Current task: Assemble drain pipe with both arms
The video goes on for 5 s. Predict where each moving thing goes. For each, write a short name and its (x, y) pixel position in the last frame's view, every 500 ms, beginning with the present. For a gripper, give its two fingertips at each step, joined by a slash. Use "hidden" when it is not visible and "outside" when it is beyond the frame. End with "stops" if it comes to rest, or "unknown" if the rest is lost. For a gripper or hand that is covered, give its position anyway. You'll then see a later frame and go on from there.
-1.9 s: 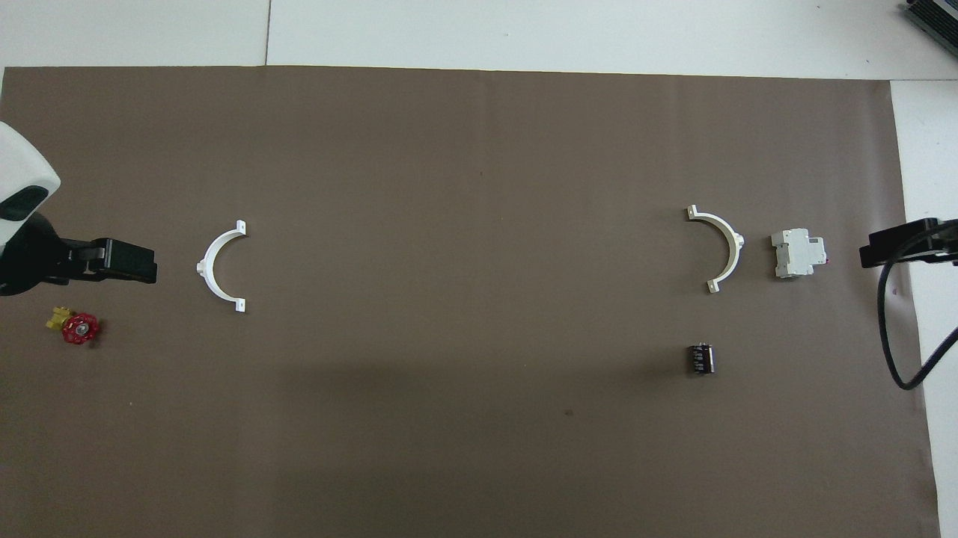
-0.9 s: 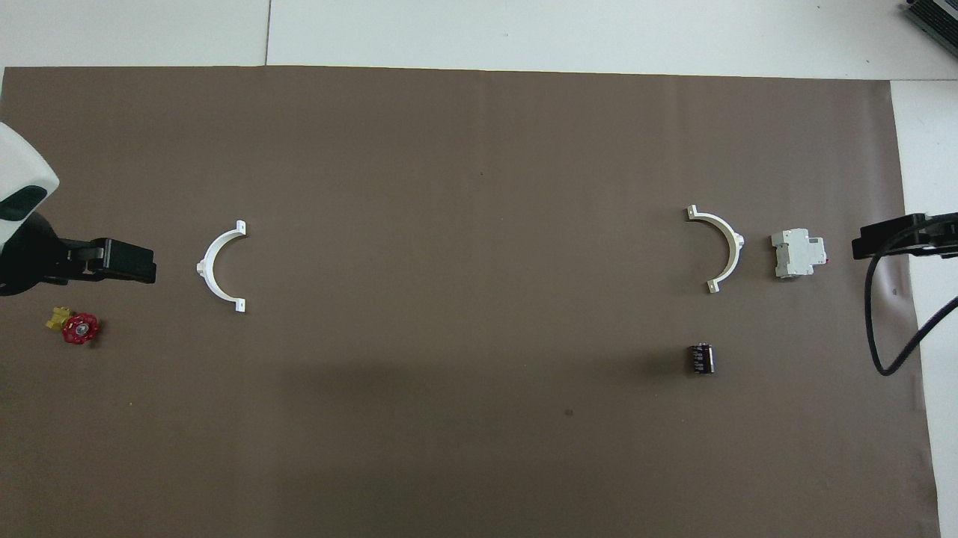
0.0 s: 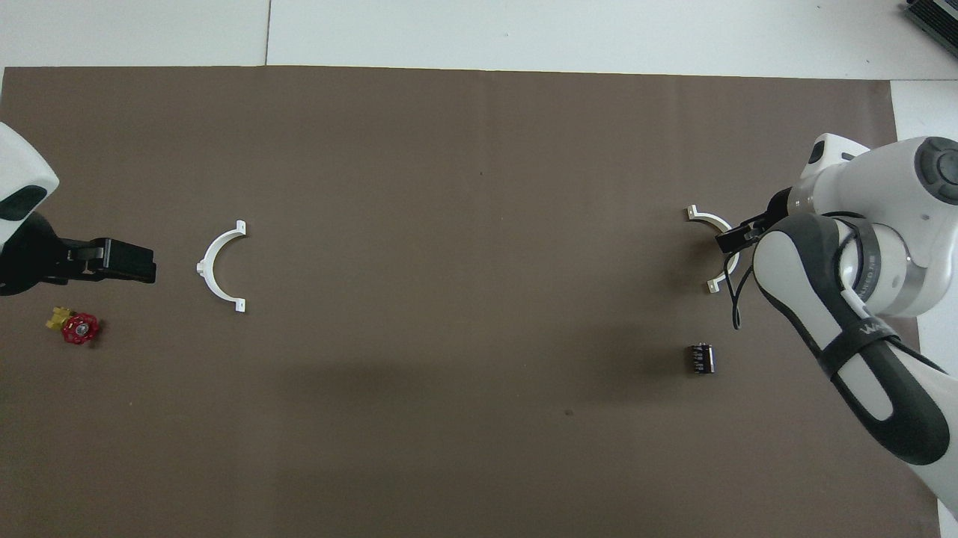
white half-ring pipe clamp: (717, 248) (717, 248) (716, 251) (637, 234) (560, 229) (512, 245) (495, 260) stops
robot's left gripper: (145, 270)/(61, 273) (144, 270)/(61, 272) (144, 270)/(61, 272) (144, 270)/(61, 272) (144, 270)/(60, 272) (144, 270)/(60, 272) (144, 270)/(60, 272) (144, 269)/(60, 272) (144, 269)/(60, 271) (171, 258)/(97, 262) (217, 243)/(158, 251)
robot's right gripper: (767, 217)/(721, 239) (750, 227)/(716, 247) (735, 230)/(725, 236) (687, 210)/(676, 214) (570, 219)/(559, 222) (529, 238)/(518, 240) (514, 251)/(503, 254) (515, 254)/(504, 256) (533, 247)/(495, 254) (651, 200)/(593, 199) (773, 201)/(708, 191)

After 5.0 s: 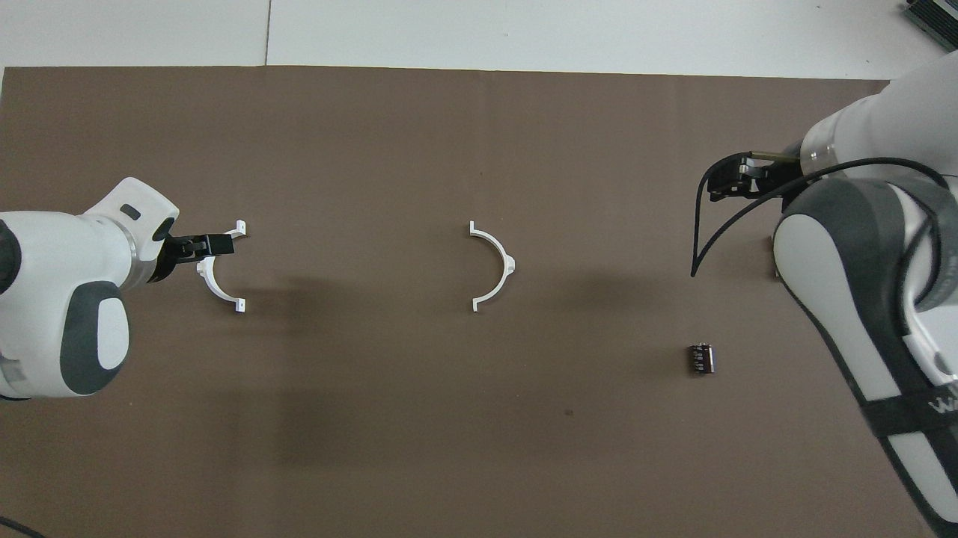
white half-ring pipe clamp: (222, 266) (222, 266) (222, 266) (222, 266) (233, 266) (268, 250) (341, 258) (370, 244) (422, 254) (427, 253) (436, 265)
robot's left gripper: (221, 243)/(163, 252) (228, 260)/(175, 271) (227, 276)/(175, 287) (225, 276)/(178, 288) (231, 276)/(227, 277) (256, 261)/(252, 263) (337, 272)/(333, 274) (392, 271)/(388, 273) (416, 267)/(413, 269) (420, 267)/(417, 269) (430, 283)/(427, 285)
robot's right gripper: (781, 203)/(715, 192) (921, 246)/(845, 236) outside/(871, 255) outside/(874, 264) stops

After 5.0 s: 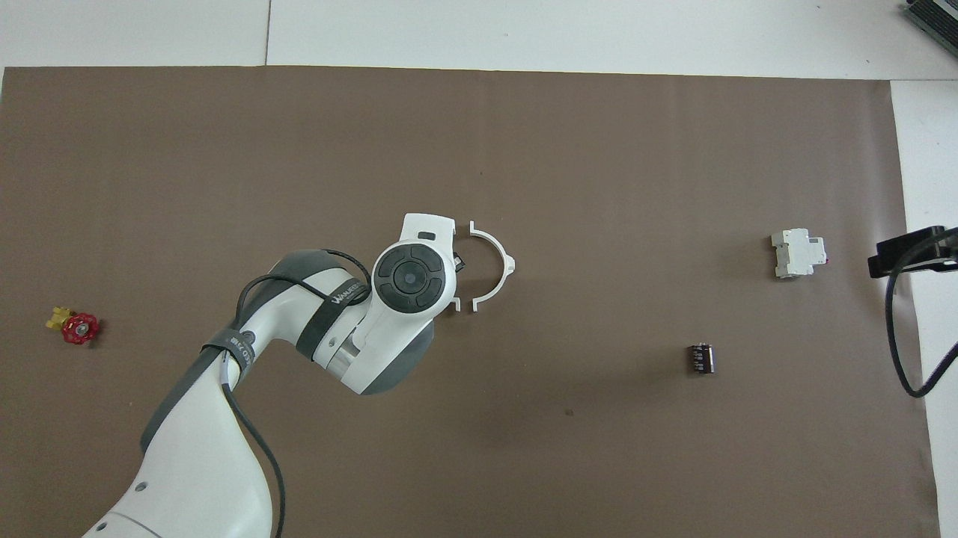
robot's left gripper: (430, 282)/(427, 285) (433, 282)/(431, 285) (440, 285)/(437, 287) (441, 285)/(438, 288) (440, 280)/(437, 283) (439, 280)/(436, 282) (441, 282)/(438, 284) (442, 282)/(439, 285) (442, 282)/(439, 285) (450, 276)/(431, 291) (460, 268)/(420, 300)

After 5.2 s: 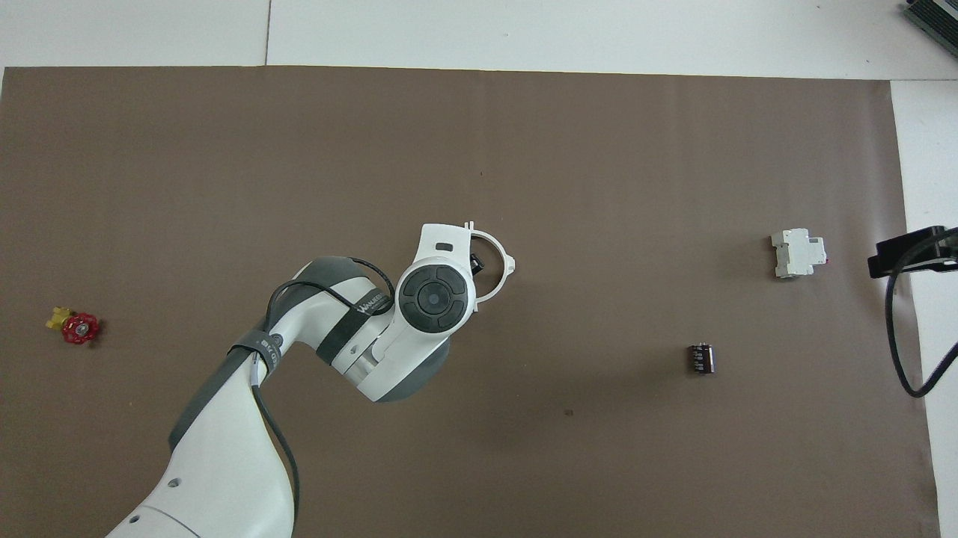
robot's left gripper: (460, 268)/(420, 300) (442, 260)/(397, 291) (298, 246)/(232, 266) (86, 275)/(4, 278) (91, 298)/(7, 293) (93, 290)/(13, 286) (143, 276)/(58, 271) (132, 274)/(45, 272) (119, 271)/(31, 271) (124, 271)/(37, 271) (126, 271)/(40, 271)

